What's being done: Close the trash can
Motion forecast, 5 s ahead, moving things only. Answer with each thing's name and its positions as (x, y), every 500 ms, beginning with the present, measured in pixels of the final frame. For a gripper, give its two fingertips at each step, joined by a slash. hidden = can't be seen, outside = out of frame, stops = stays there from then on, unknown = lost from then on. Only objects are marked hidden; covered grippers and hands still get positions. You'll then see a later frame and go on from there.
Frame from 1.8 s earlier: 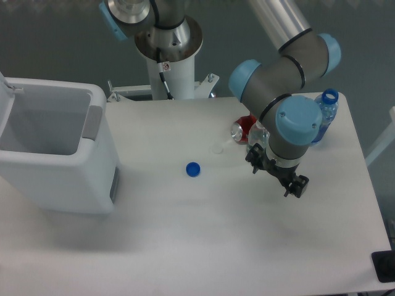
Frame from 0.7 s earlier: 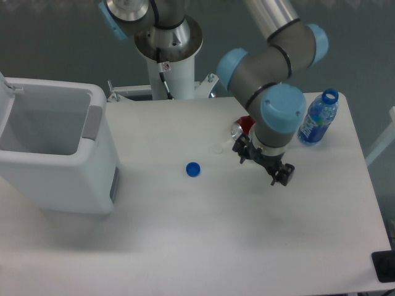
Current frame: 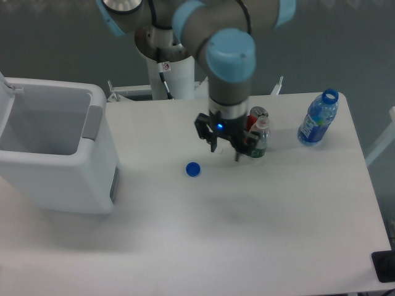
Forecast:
gripper: (239, 158)/(215, 150) (185, 135)/(184, 135) (151, 114)/(151, 114) (90, 102)/(90, 102) (16, 74)/(15, 74) outside outside outside outside outside outside

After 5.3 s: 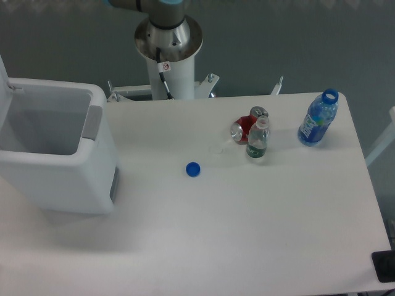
white trash can lid: (3, 94) (2, 85) (9, 94) (15, 103) (22, 110) (30, 114) (34, 116) (36, 117) stops
gripper: outside outside (9, 81)/(9, 81) (25, 92)/(25, 92) (45, 101)/(45, 101) (59, 108)/(59, 108) (67, 113)/(67, 113) (69, 120)/(69, 120) (70, 121)/(70, 121) (72, 123)/(72, 123) (73, 124)/(73, 124)

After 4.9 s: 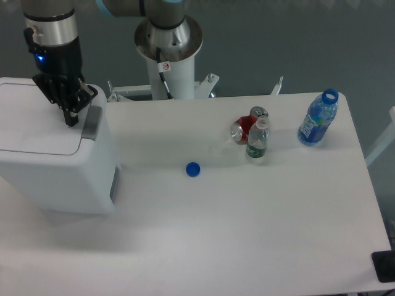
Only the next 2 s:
gripper: (72, 124)/(72, 124) (76, 124)/(76, 124) (123, 127)/(104, 123) (215, 134)/(182, 132) (272, 158)/(231, 157)

